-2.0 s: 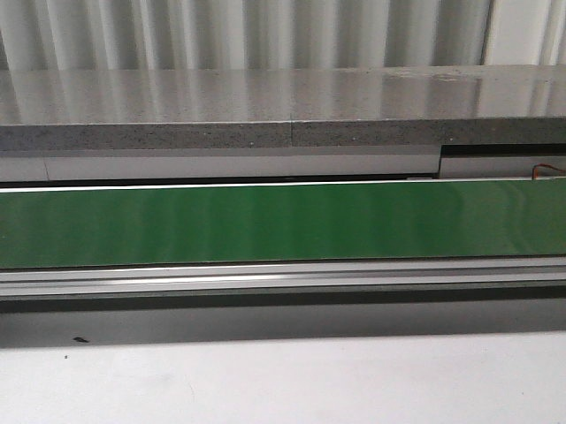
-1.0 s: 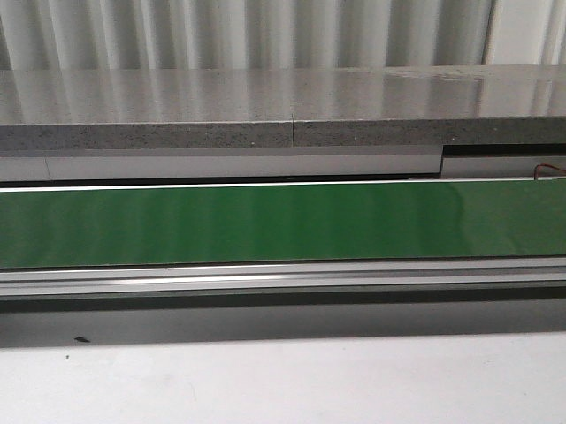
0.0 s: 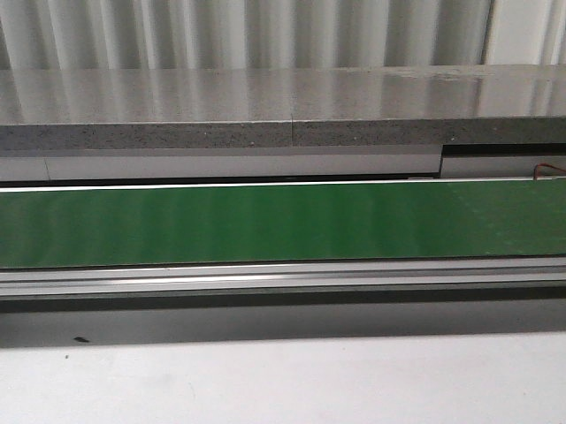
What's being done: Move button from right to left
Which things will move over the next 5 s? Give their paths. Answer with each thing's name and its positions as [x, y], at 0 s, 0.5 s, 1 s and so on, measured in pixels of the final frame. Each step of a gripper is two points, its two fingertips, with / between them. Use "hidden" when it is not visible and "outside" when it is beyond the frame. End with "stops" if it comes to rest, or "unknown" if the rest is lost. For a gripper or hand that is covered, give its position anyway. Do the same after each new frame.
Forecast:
yellow-capped push button: hidden hidden hidden hidden hidden hidden hidden [563, 186] [550, 193] [521, 198] [481, 199]

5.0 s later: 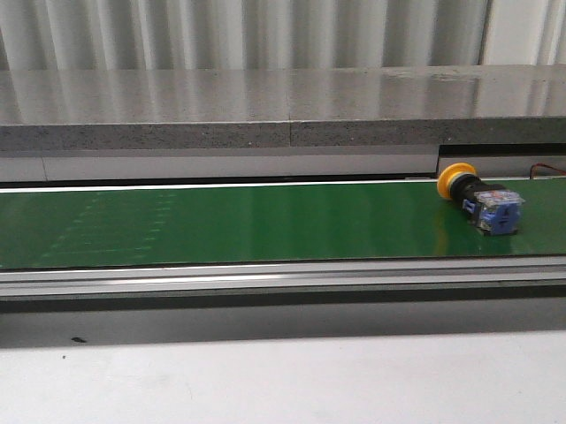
yellow-capped push button: [481, 199] [441, 200] [400, 201] [361, 202] [318, 203] [275, 204] [233, 205] [192, 201] [157, 173] [29, 152] hidden
robot's left gripper: outside outside outside outside outside [127, 167]/[206, 134] [178, 221]/[253, 207] [179, 241]/[223, 239] [162, 214]/[196, 214] [30, 180]/[60, 181] outside

